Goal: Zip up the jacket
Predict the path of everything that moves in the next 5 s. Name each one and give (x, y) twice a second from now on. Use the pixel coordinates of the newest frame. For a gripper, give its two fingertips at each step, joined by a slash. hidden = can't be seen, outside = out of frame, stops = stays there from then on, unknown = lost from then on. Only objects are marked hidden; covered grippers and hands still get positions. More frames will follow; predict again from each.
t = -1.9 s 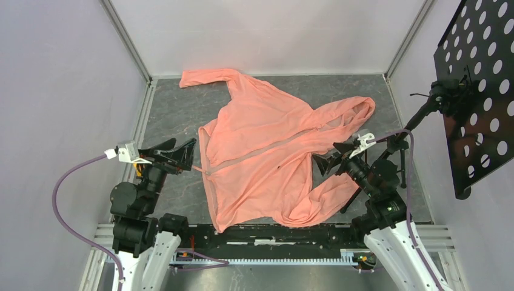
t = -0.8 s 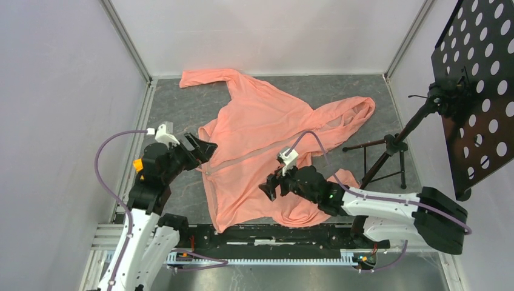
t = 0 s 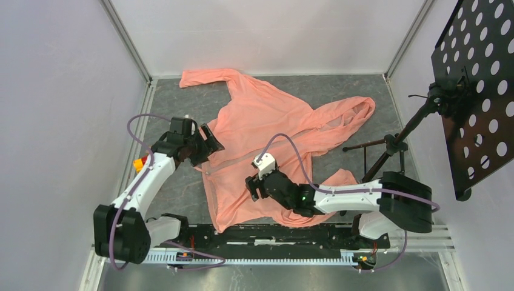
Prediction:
robot's left gripper: (208, 158)/(223, 148) (204, 159)/(220, 152) (198, 160)/(213, 154) (206, 173)/(216, 166) (209, 166)/(219, 159) (216, 157)/(225, 150) (217, 159)/(225, 153) (216, 160)/(222, 156) (219, 159)/(219, 159) stops
robot's right gripper: (247, 184)/(262, 172) (236, 184)/(250, 173) (231, 183)/(245, 171) (255, 180)/(263, 175) (257, 180)/(269, 171) (235, 161)/(248, 156) (232, 166)/(241, 162) (230, 163)/(237, 159) (226, 164)/(233, 158) (224, 166)/(230, 155) (222, 164)/(225, 156)

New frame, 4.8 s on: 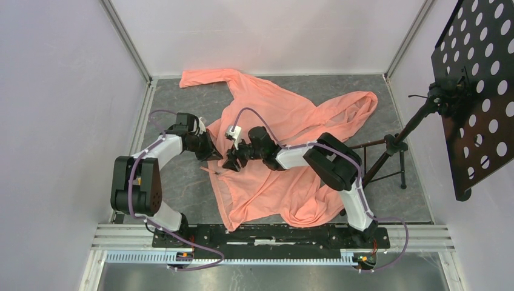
robot's left gripper: (222, 157)/(222, 157) (222, 157)/(222, 157) (211, 157)/(223, 151) (209, 176)/(220, 165) (207, 175)/(218, 164) (201, 172)/(211, 162) (205, 173)/(212, 165) (213, 170)/(218, 164) (218, 180)/(220, 173) (217, 181)/(220, 170) (216, 184)/(219, 173)
robot's right gripper: (223, 166)/(227, 156) (223, 162)/(224, 160) (226, 157)/(226, 157) (230, 148)/(231, 147) (237, 159)/(250, 146) (226, 179)/(237, 165) (224, 182)/(230, 173) (230, 180)/(230, 180) stops

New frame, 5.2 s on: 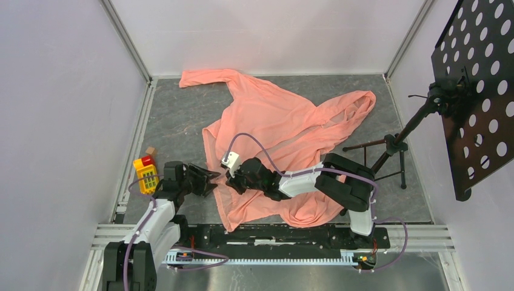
robot's left gripper: (216, 183)/(219, 173) (218, 179)/(219, 178) (221, 170)/(221, 169) (222, 166)/(222, 166) (218, 164)/(223, 159) (217, 165)/(220, 158) (221, 169)/(223, 164) (225, 167)/(225, 167) (229, 170)/(229, 170) stops
robot's right gripper: (226, 182)/(226, 182) (225, 185)/(226, 183) (229, 164)/(233, 152) (224, 173)/(224, 168) (228, 174)/(228, 174) (227, 172)/(227, 172) (226, 170)/(226, 170) (227, 170)/(227, 170) (230, 163)/(239, 159) (228, 164)/(236, 164) (224, 160)/(224, 160)

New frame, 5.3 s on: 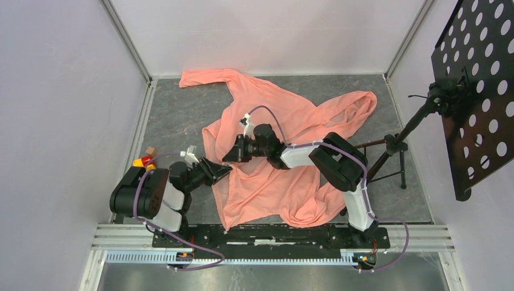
robot's left gripper: (230, 169)/(232, 167) (233, 171)/(233, 171) (232, 165)/(232, 165) (227, 158)/(229, 155) (222, 160)/(226, 159) (227, 164)/(232, 162) (230, 158)/(234, 158) (233, 161)/(234, 161) (234, 161)/(234, 161) (231, 167)/(231, 167) (230, 163)/(230, 163)
robot's right gripper: (223, 160)/(223, 160) (219, 163)/(220, 163) (217, 160)/(217, 160) (226, 150)/(226, 150) (222, 148)/(222, 148) (222, 149)/(222, 149) (221, 148)/(221, 148) (221, 148)/(221, 148) (221, 152)/(221, 152) (207, 161)/(209, 160) (234, 157)/(238, 142)

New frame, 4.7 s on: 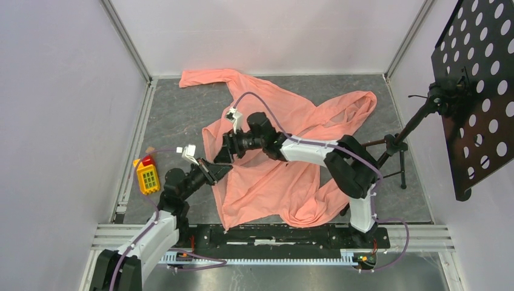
robot's left gripper: (231, 165)/(231, 165) (230, 162)/(230, 162) (231, 164)/(231, 164) (230, 166)/(232, 163) (228, 165)/(230, 161) (229, 166)/(230, 162) (233, 165)/(233, 165) (232, 174)/(232, 174) (225, 197)/(225, 197) (224, 196)/(224, 195) (226, 193)/(228, 189)
robot's right gripper: (215, 160)/(222, 153) (241, 172)/(240, 154) (237, 177)/(236, 164) (234, 174)/(234, 174) (233, 173)/(233, 173) (233, 176)/(233, 176) (239, 175)/(241, 159) (240, 169)/(242, 162) (235, 188)/(235, 187) (234, 184)/(234, 184) (240, 196)/(240, 196)

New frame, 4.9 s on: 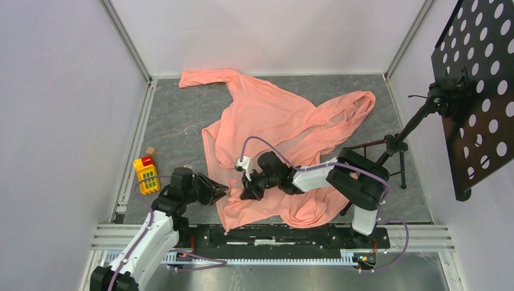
robot's left gripper: (225, 192)/(227, 188) (224, 198)/(228, 190) (228, 194)/(231, 188) (231, 181)/(231, 181) (234, 164)/(234, 164) (233, 162)/(233, 162) (234, 162)/(234, 162) (231, 162)/(235, 165) (233, 162)/(234, 163) stops
robot's right gripper: (241, 197)/(241, 197) (239, 194)/(239, 194) (238, 194)/(238, 194) (239, 193)/(240, 190) (242, 165)/(245, 153) (240, 170)/(239, 158) (234, 165)/(234, 165) (236, 165)/(236, 165) (235, 165)/(235, 165) (235, 167)/(235, 167) (239, 171)/(240, 158)

